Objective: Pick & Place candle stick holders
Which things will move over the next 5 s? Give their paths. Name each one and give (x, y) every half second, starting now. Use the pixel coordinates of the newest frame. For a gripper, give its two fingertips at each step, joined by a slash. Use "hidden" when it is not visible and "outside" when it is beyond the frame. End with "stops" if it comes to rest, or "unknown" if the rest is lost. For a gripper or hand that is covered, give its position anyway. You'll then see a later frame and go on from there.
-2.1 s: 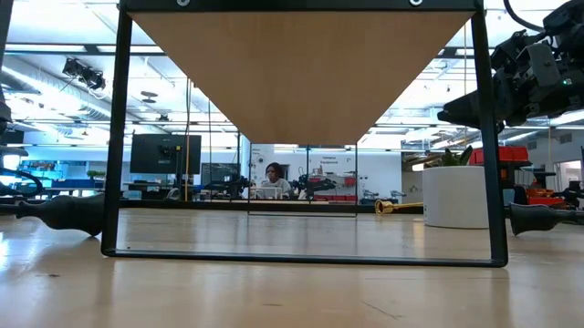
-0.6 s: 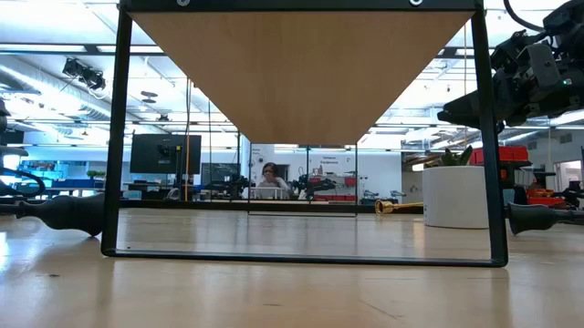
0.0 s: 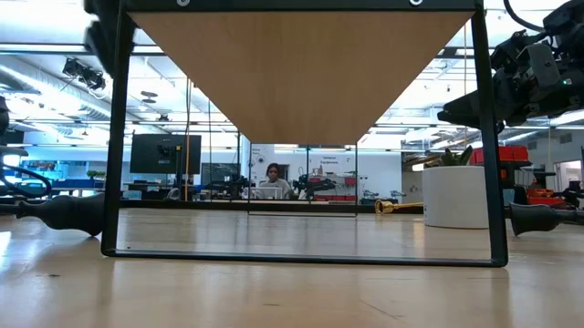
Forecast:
black candlestick holder: (60, 212) (60, 212) (60, 212) (60, 212) (60, 212) (60, 212) (61, 213) (67, 200) (82, 131) (97, 62) (109, 7)
robot's left gripper: (120, 77)/(127, 62) (44, 34)/(48, 11) outside outside outside outside outside outside (8, 73)/(8, 73) (139, 8)/(139, 8) outside

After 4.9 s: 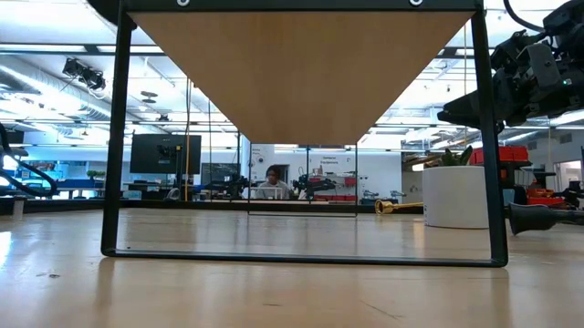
robot's left gripper: outside outside outside (272, 47)/(272, 47) (265, 50)/(265, 50) (275, 69)/(275, 69) (280, 84)/(280, 84) (283, 94)/(283, 94) (283, 95)/(283, 95) stops

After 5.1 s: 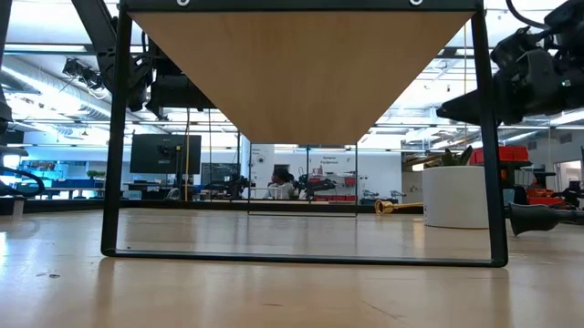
robot's left gripper: (281, 100)/(284, 94) (274, 86)/(278, 78) (248, 64)/(248, 53) (240, 36)/(232, 18) (238, 22)/(227, 1) (237, 30)/(227, 9) (237, 30)/(227, 10) (237, 30)/(227, 10) (237, 30)/(227, 11) (236, 34)/(226, 15) (236, 36)/(225, 18)
robot's right gripper: (440, 109)/(437, 113) (435, 101)/(434, 106) (434, 64)/(437, 69) (417, 96)/(421, 92) (417, 148)/(418, 145) (421, 178)/(419, 175) (429, 196)/(427, 193) (421, 196)/(420, 194) (428, 213)/(426, 210) (419, 208)/(419, 207) (421, 208)/(421, 208)

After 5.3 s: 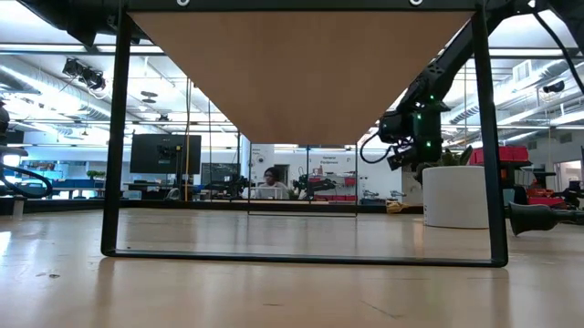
gold candlestick holder: (411, 207) (417, 171) (421, 128) (430, 69) hidden hidden hidden hidden hidden hidden hidden
robot's right gripper: (431, 207)/(431, 207) (410, 171)/(410, 171) (400, 106)/(400, 106) (413, 31)/(413, 31) outside outside outside outside outside outside outside

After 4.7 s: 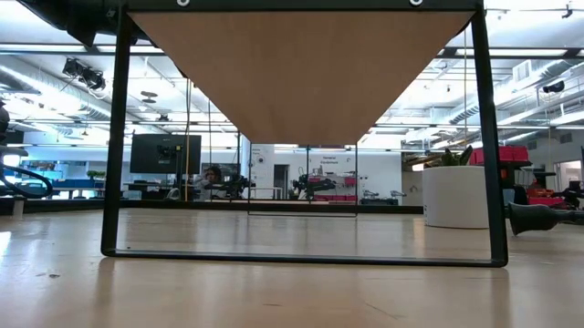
robot's right gripper: outside outside outside outside/(473, 8) outside/(569, 101) outside outside outside outside outside outside

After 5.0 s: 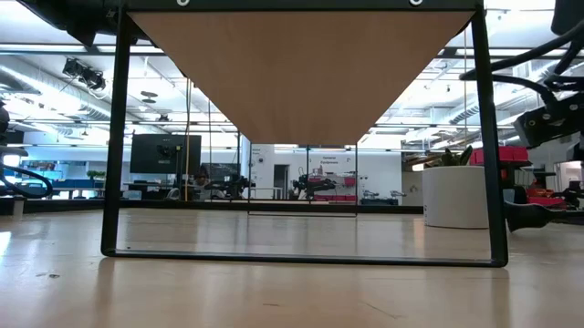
black candlestick holder: (541, 216) (550, 200) (525, 109) (495, 72) (474, 46) hidden hidden hidden hidden hidden hidden
robot's right gripper: outside outside (576, 135)/(576, 135) (452, 46)/(452, 46) (426, 5)/(426, 5) outside (354, 19)/(354, 19) (340, 58)/(340, 58) (334, 74)/(334, 74) stops

